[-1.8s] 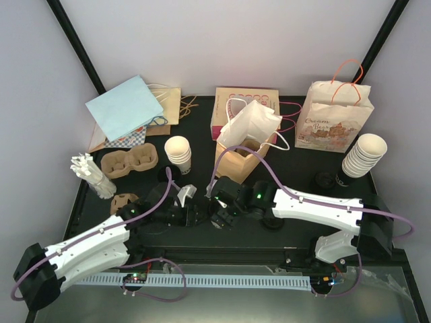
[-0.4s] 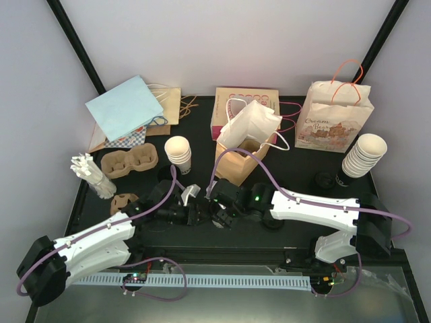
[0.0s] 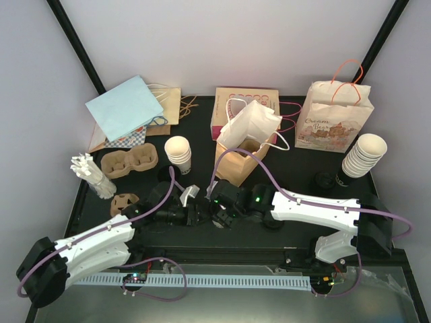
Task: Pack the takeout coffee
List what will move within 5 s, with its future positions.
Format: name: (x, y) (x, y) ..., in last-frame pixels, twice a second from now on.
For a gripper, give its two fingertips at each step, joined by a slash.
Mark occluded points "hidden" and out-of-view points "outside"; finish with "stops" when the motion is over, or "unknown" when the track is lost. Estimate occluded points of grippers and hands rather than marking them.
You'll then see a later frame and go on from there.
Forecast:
robot's left gripper: (207, 219)/(212, 219) (209, 221)/(213, 220) (203, 216)/(208, 216) (196, 214)/(202, 213) (196, 206)/(202, 205) (200, 205)/(205, 204) (202, 205)/(207, 204) (203, 205)/(207, 204) stops

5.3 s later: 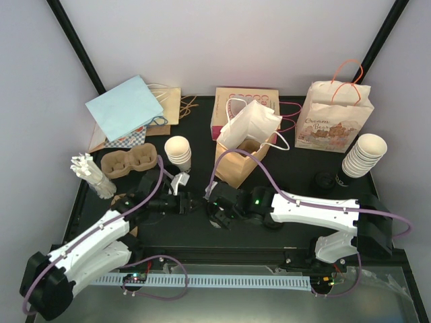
white coffee cup with black lid: (217, 214) (224, 207) (224, 208) (225, 208) (226, 209) (229, 211) (236, 195) (260, 122) (266, 112) (252, 139) (238, 174)
brown paper bag with white handles: (245, 144) (245, 144) (245, 144) (245, 144) (245, 144) (245, 144) (245, 144) (244, 145) (244, 145) (238, 157) (231, 172)
brown pulp cup carrier: (245, 152) (245, 152) (245, 152) (245, 152) (245, 152) (245, 152) (245, 152) (245, 152) (245, 152) (237, 163) (226, 177)
robot's left gripper: (198, 204)/(204, 204) (195, 197)/(202, 197) (196, 189)/(204, 190) (196, 193)/(203, 193) (195, 193)/(203, 193) (194, 191)/(201, 192) (195, 176)/(207, 178) (206, 132)/(223, 136) (226, 123)/(238, 128) (228, 129)/(228, 129) (217, 145)/(217, 145)
robot's right gripper: (214, 217)/(226, 203) (222, 210)/(236, 196) (231, 209)/(245, 198) (221, 213)/(235, 203) (219, 204)/(234, 193) (225, 214)/(238, 204) (228, 197)/(243, 186) (268, 121)/(291, 114) (264, 113)/(285, 109) (253, 132)/(271, 126) (242, 173)/(257, 162)

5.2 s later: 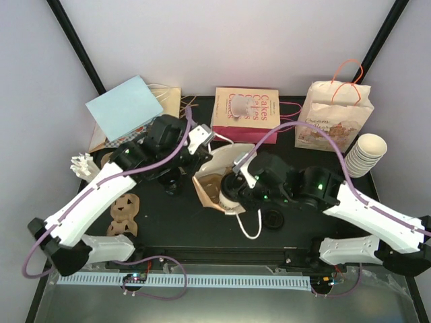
white coffee cup with black lid: (232, 190) (224, 210) (220, 213) (217, 218) (215, 223) stops
brown paper bag with white handles: (227, 179) (221, 201) (223, 214) (227, 221) (229, 223) stops
brown pulp cup carrier: (221, 184) (222, 199) (227, 205) (229, 210) hidden hidden hidden hidden hidden hidden hidden
robot's left gripper: (211, 157)/(211, 157) (206, 181)/(206, 181) (210, 191)/(210, 191) (211, 197)/(211, 198) (192, 176)/(205, 202) (181, 159)/(201, 170) (201, 169)/(216, 173) (215, 175)/(226, 178) (217, 177)/(228, 181) (217, 179)/(228, 182) (218, 185)/(224, 187)
robot's right gripper: (232, 195)/(245, 180) (225, 223)/(235, 204) (220, 228)/(228, 208) (216, 234)/(219, 215) (221, 239)/(223, 221) (221, 236)/(222, 219) (216, 234)/(217, 218) (215, 238)/(214, 222) (215, 236)/(214, 219) (215, 235)/(214, 217) (216, 230)/(214, 213)

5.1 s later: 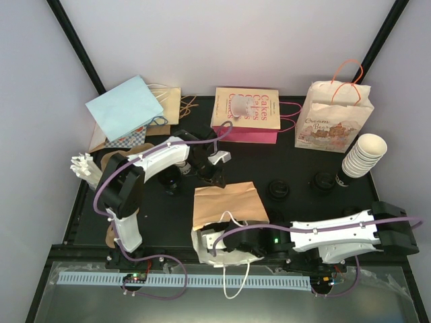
robot's right gripper: (215, 230)/(213, 214) (210, 229)/(208, 213) (213, 227)/(211, 211) (212, 227)/(209, 211) (210, 226)/(208, 211) (210, 224)/(210, 209) (211, 223)/(211, 208) (213, 223)/(213, 208) (210, 220)/(210, 205) stops

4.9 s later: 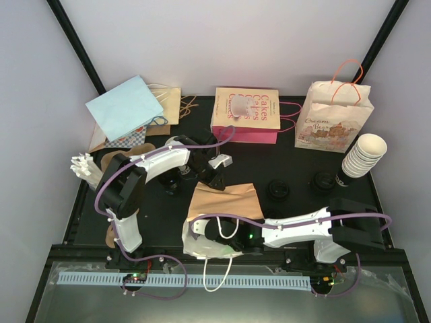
brown paper bag with white handles: (222, 221) (222, 220) (222, 220) (223, 220) (226, 221) (232, 221) (236, 221) (233, 216) (231, 208) (227, 197) (228, 199)
robot's left gripper: (221, 190)/(223, 191) (221, 190)/(223, 191) (221, 190)/(223, 191) (221, 190)/(224, 191) (221, 189)/(224, 190) (220, 192)/(223, 193) (218, 195)/(226, 197) (213, 158)/(229, 163) (194, 140)/(212, 147) (179, 142)/(198, 154) (188, 150)/(200, 161)
robot's right gripper: (208, 219)/(209, 204) (208, 219)/(209, 203) (209, 219)/(210, 203) (210, 218)/(212, 203) (214, 223)/(216, 198) (224, 225)/(224, 198) (227, 227)/(225, 200) (228, 228)/(224, 200) (226, 216)/(223, 188) (219, 205)/(219, 176) (218, 205)/(221, 176)

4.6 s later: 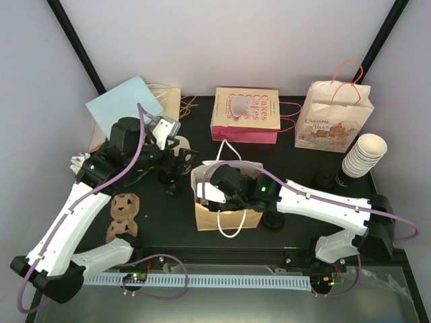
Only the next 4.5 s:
white coffee cup with black lid: hidden hidden hidden hidden (213, 211) (213, 209) (213, 207) (212, 202) (214, 185) (217, 170)
brown paper bag with white handles: (227, 196) (228, 199) (228, 201) (228, 201) (227, 202) (227, 200) (226, 198) (226, 192) (228, 172) (231, 156)
robot's left gripper: (179, 142)/(198, 154) (190, 151)/(201, 162) (200, 166)/(207, 174) (203, 174)/(203, 174) (201, 172)/(201, 172) (199, 170)/(199, 170) (198, 170)/(198, 170) (197, 166)/(197, 166) (199, 152)/(199, 152) (205, 136)/(205, 136)
robot's right gripper: (218, 205)/(219, 176) (218, 205)/(221, 176) (220, 209)/(222, 180) (222, 207)/(225, 178) (224, 186)/(237, 158) (247, 148)/(275, 132) (267, 129)/(300, 121) (281, 126)/(315, 121) (285, 134)/(318, 130) (288, 140)/(321, 137)

